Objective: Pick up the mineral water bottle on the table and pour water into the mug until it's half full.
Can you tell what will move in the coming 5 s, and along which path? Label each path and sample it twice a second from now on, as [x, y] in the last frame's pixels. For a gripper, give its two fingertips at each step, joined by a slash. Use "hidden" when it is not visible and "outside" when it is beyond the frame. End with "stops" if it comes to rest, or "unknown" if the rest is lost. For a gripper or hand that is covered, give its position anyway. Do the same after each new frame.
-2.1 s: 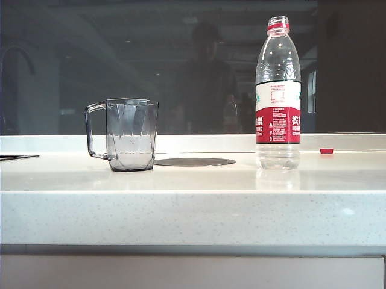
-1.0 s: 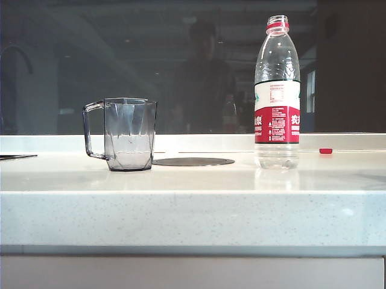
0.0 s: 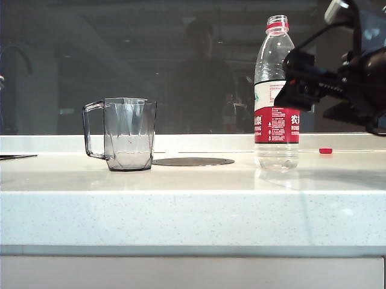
clear water bottle with red and white label: [277, 94] [277, 94] [278, 94] [283, 93] [279, 94] [278, 94] [277, 94] [262, 90] [224, 79] [210, 74] [202, 83]
robot's left gripper: outside [2, 92]/[2, 92] outside stops
robot's right gripper: [277, 102]/[327, 113] [259, 118]/[306, 126] [257, 122]/[304, 128] [261, 116]/[309, 123] [256, 114]/[303, 122] [253, 104]/[298, 112] [258, 105]/[294, 111] [255, 106]/[291, 105] [208, 100]/[238, 86] [203, 99]/[226, 78] [205, 110]/[221, 83]

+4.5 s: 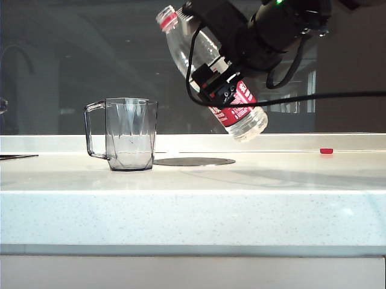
clear water bottle with red and white label: [210, 74] [202, 83] [194, 92] [190, 89] [191, 87] [193, 83] [190, 78] [188, 80] [190, 81] [194, 81] [199, 81]
robot's right gripper: [203, 99]/[226, 78] [205, 110]/[221, 83] [197, 120]/[208, 90] [196, 114]/[203, 83] [197, 113]/[203, 81] [203, 109]/[206, 77] [198, 97]/[199, 65] [200, 100]/[196, 67] [203, 99]/[197, 67] [207, 99]/[201, 67] [210, 99]/[204, 67]

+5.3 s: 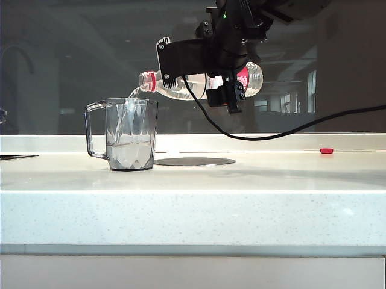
clear water bottle with red and white label: [202, 80] [202, 79] [205, 84] [203, 89] [216, 69] [259, 85] [291, 91] [295, 91] [291, 91] stops
robot's right gripper: [213, 98]/[208, 67] [213, 98]/[208, 66] [214, 103]/[211, 73] [210, 111]/[212, 84] [212, 89]/[231, 70] [251, 108]/[278, 101] [272, 104]/[303, 105] [271, 104]/[310, 106] [268, 97]/[312, 99] [267, 99]/[319, 102] [275, 85]/[330, 91]

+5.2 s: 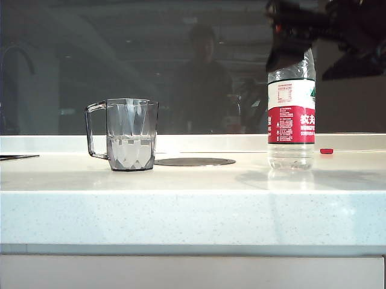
robot's right gripper: [270, 69]/[327, 76] [351, 13]/[354, 13] outside outside outside outside outside stops

